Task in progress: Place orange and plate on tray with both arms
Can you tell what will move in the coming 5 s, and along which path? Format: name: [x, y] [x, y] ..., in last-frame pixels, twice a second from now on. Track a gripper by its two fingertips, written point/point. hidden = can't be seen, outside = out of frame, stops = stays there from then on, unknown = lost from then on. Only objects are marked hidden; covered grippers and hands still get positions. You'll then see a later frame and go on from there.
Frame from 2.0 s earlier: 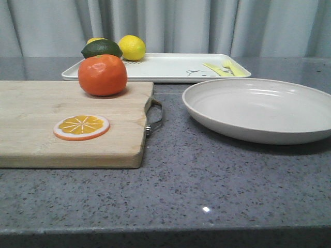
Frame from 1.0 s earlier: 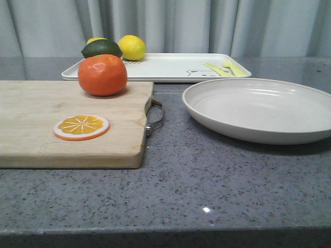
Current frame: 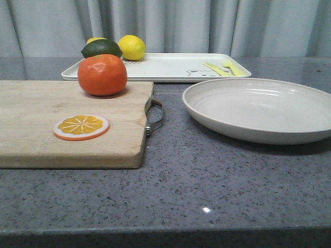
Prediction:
whole orange: [102, 75] [102, 75] [102, 75] [102, 75] [102, 75] [102, 75] [102, 75] [118, 61] [176, 44] [232, 59] [247, 82]
robot's left gripper: outside outside outside outside [32, 11]/[69, 1] [85, 43]/[120, 34] [90, 73]/[124, 66] [96, 70]/[123, 64] [166, 31]/[197, 23] [232, 63]/[269, 57] [237, 84]/[274, 80]

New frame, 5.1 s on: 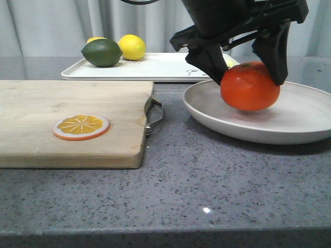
whole orange: [250, 86] [251, 91] [251, 95] [251, 95] [251, 95] [251, 95] [251, 95] [251, 95] [251, 95] [251, 95] [247, 94]
robot's left gripper: [237, 83]/[276, 79] [236, 83]/[278, 78] [244, 51]/[287, 42] [211, 6]/[227, 1] outside outside outside stops
robot's right gripper: outside outside outside outside outside outside outside outside [323, 95]/outside [324, 104]/outside [328, 102]/outside

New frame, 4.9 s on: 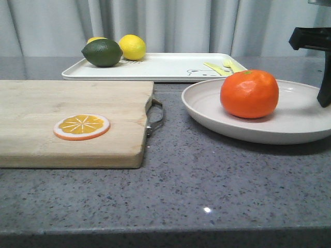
whole orange: [249, 94] [238, 92] [217, 44] [192, 35] [172, 32] [167, 48] [166, 52] [164, 56] stops
round pale plate: [262, 110] [253, 107] [230, 58] [201, 47] [178, 42] [173, 57] [171, 60] [170, 64] stops
robot's right gripper: [329, 102]/outside [320, 100]/[323, 101] [295, 53]/[298, 54] [254, 33]/[256, 34] [226, 42]/[227, 43] [220, 60]/[221, 60] [217, 63]/[219, 64] [214, 58]/[222, 62] [225, 43]/[225, 43] outside outside

